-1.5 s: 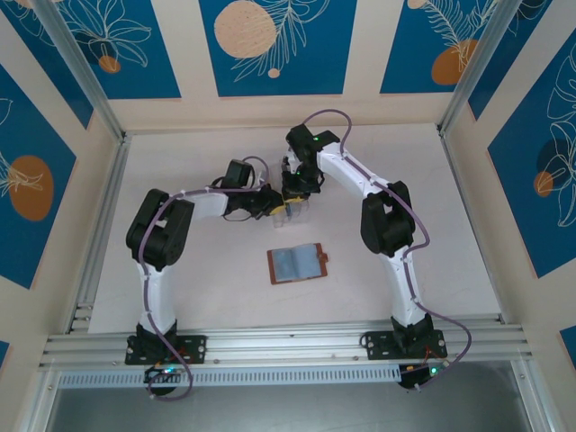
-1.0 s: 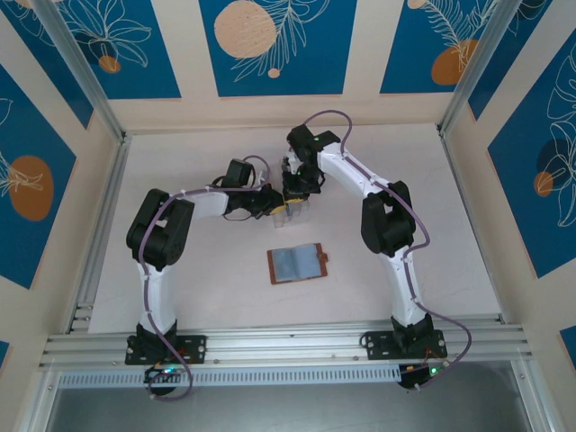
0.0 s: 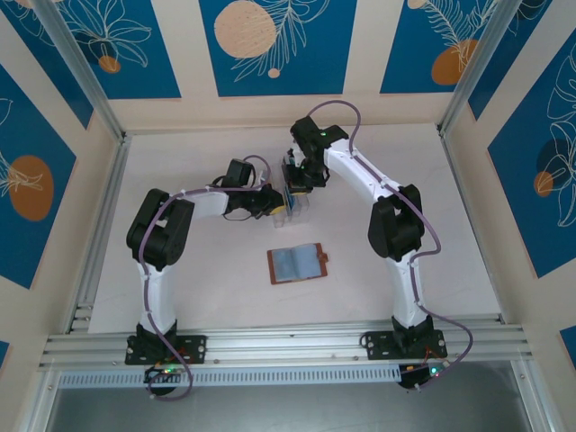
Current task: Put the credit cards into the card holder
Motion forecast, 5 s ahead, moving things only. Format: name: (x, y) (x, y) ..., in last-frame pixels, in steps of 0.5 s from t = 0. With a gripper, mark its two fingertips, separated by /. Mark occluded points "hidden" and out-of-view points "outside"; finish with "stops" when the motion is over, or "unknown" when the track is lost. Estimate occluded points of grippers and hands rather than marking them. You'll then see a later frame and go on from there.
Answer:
blue credit card: (290, 201) (289, 202) (289, 203) (289, 203) (289, 203) (290, 202) (293, 199) (306, 196) (303, 222) (300, 248) (299, 257)
robot's left gripper: (286, 207)/(287, 206) (286, 207)/(287, 206) (286, 207)/(287, 206) (286, 207)/(287, 206) (286, 207)/(287, 206) (286, 207)/(287, 206) (282, 197)/(284, 196) (287, 235)/(289, 234) (281, 262)/(284, 262) (278, 265)/(280, 265) (278, 265)/(280, 265)
robot's right gripper: (293, 193)/(293, 193) (291, 201)/(292, 201) (290, 202)/(292, 202) (289, 202)/(291, 202) (290, 202)/(290, 202) (293, 200)/(293, 200) (297, 193)/(297, 193) (311, 197)/(311, 197) (312, 247)/(313, 247) (307, 256)/(307, 256) (305, 260)/(305, 260)

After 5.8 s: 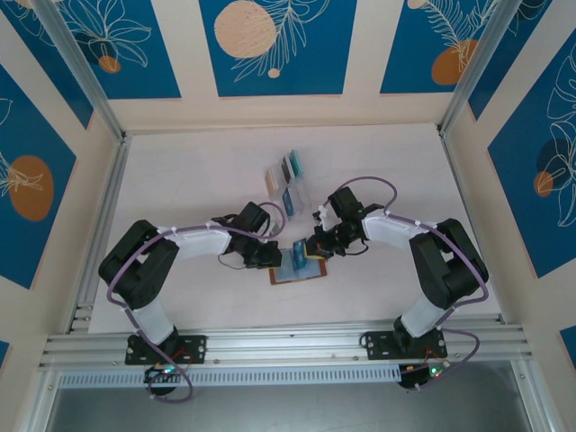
blue credit card: (300, 255) (297, 259) (294, 264) (290, 266) (285, 266) stops
robot's left gripper: (277, 265)/(279, 265) (277, 265)/(279, 265) (277, 265)/(279, 265) (276, 265)/(277, 265) (266, 268)/(268, 268) (265, 271)/(266, 271) (267, 271)/(268, 270) stops
robot's right gripper: (306, 255)/(306, 255) (303, 253)/(303, 253) (302, 266)/(302, 266) (297, 268)/(297, 268) (294, 267)/(294, 267) (288, 267)/(288, 267) (287, 267)/(290, 268) (297, 257)/(303, 256) (304, 256)/(312, 254) (304, 256)/(305, 256) (301, 255)/(301, 255)

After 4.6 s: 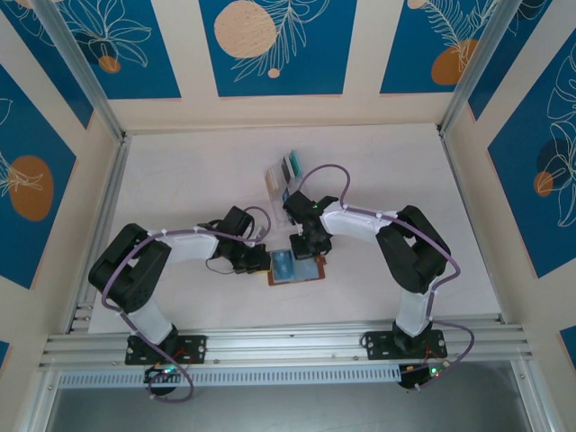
robot's left gripper: (270, 270)/(271, 270) (271, 269)/(272, 269) (274, 269)/(275, 269) (275, 269)/(276, 269) (271, 268)/(273, 267) (272, 268)/(274, 268) (271, 267)/(273, 266) (259, 247)/(261, 245) (270, 219)/(272, 217) (272, 219)/(274, 218) (275, 212)/(276, 211)
robot's right gripper: (304, 257)/(305, 256) (297, 253)/(297, 253) (283, 260)/(283, 260) (274, 261)/(281, 261) (279, 254)/(285, 255) (287, 266)/(287, 266) (288, 259)/(295, 259) (292, 213)/(298, 213) (286, 198)/(294, 197) (282, 199)/(289, 198) (278, 201)/(285, 201)

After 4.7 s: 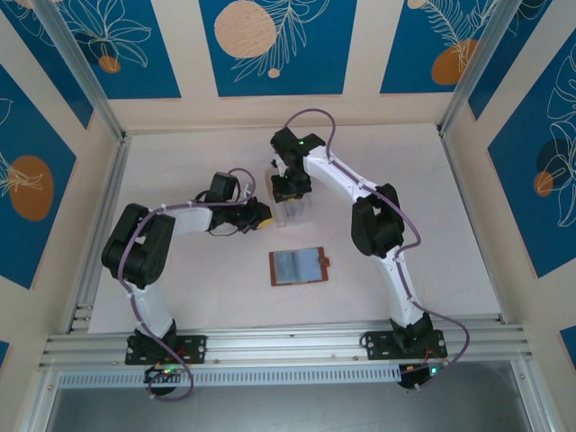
robot's left gripper: (272, 219)/(274, 217) (276, 210)/(278, 209) (277, 211)/(279, 210) (277, 213)/(279, 211) (278, 211)/(280, 209) (283, 209)/(284, 208) (284, 209)/(285, 207) (284, 208)/(286, 206) (288, 203)/(290, 202) (294, 204)/(295, 203) (297, 205)/(299, 204)
robot's right gripper: (281, 201)/(287, 200) (280, 200)/(286, 199) (278, 203)/(285, 203) (276, 204)/(282, 205) (277, 202)/(282, 203) (281, 201)/(283, 201) (282, 201)/(285, 201) (287, 199)/(287, 199) (294, 196)/(294, 196) (298, 198)/(298, 198) (300, 199)/(301, 199)

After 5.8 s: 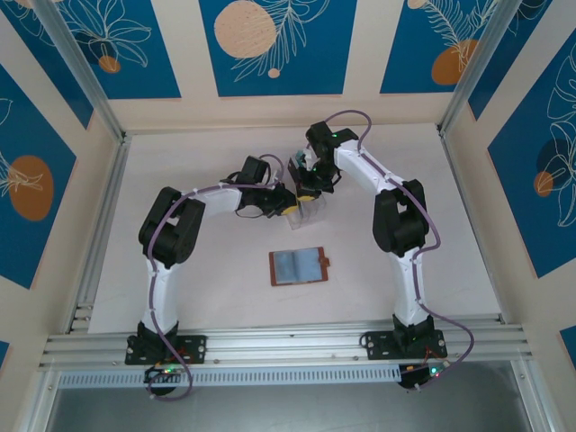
robot's left gripper: (298, 208)/(300, 207) (298, 208)/(300, 207) (299, 208)/(300, 207) (299, 208)/(300, 207) (294, 207)/(296, 205) (284, 208)/(286, 207) (297, 206)/(299, 204) stops

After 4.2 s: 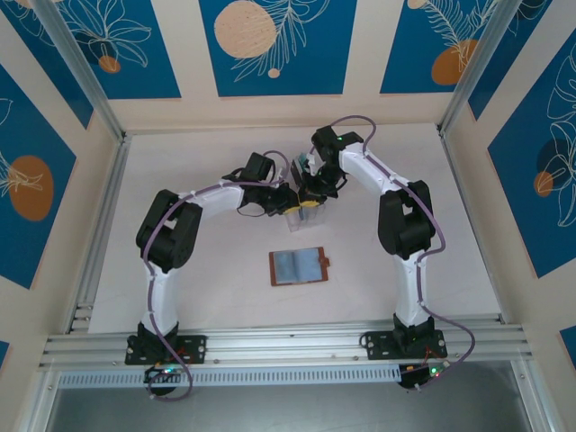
blue credit card: (301, 206) (303, 206) (304, 206) (305, 206) (310, 203) (313, 209) (308, 241) (301, 254) (299, 260) (296, 266) (294, 269)
robot's left gripper: (300, 208)/(302, 207) (300, 208)/(302, 207) (299, 208)/(301, 207) (295, 201)/(297, 200) (289, 202)/(291, 200) (288, 239)/(291, 238) (284, 260)/(287, 260) (281, 266)/(284, 266) (281, 266)/(284, 265) (281, 265)/(284, 265) (275, 268)/(278, 267)
robot's right gripper: (301, 205)/(304, 206) (305, 206)/(305, 206) (308, 205)/(308, 205) (310, 205)/(310, 205) (313, 201)/(314, 201) (322, 198)/(322, 198) (314, 249)/(314, 249) (308, 257)/(308, 257) (307, 258)/(307, 258) (304, 268)/(305, 268) (304, 270)/(304, 270)

